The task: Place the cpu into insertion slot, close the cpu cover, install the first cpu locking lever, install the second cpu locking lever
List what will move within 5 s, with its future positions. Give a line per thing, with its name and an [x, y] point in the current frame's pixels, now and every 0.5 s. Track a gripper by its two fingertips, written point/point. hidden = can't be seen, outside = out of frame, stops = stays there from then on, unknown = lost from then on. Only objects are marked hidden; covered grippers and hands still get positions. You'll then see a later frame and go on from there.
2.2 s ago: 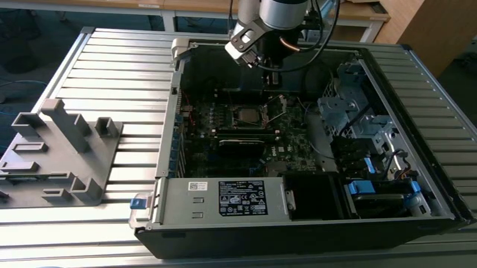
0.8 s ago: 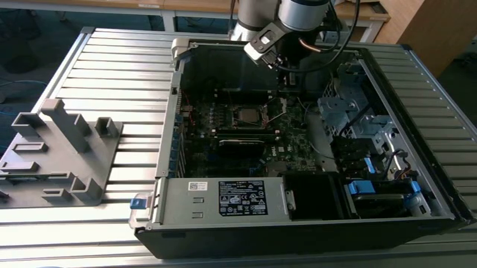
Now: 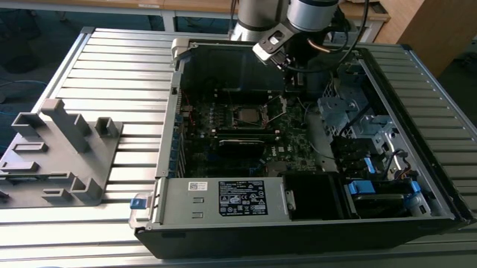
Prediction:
gripper: [286, 96]/[286, 96] [290, 96]/[290, 96] [294, 96]/[294, 96] [295, 96]/[295, 96] [295, 97]/[295, 97] [294, 99]/[294, 99] [293, 101]/[293, 101] stops

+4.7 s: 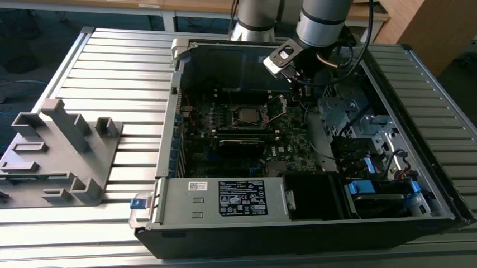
metal CPU socket cover: [275, 109] [275, 109] [273, 108] [271, 106] [265, 108] [260, 111] [254, 114] [249, 116] stops
gripper: [292, 104]/[292, 104] [292, 104]/[292, 104] [290, 104]/[290, 104] [283, 104]/[283, 104] [275, 104]/[275, 104] [267, 104]/[267, 104] stops

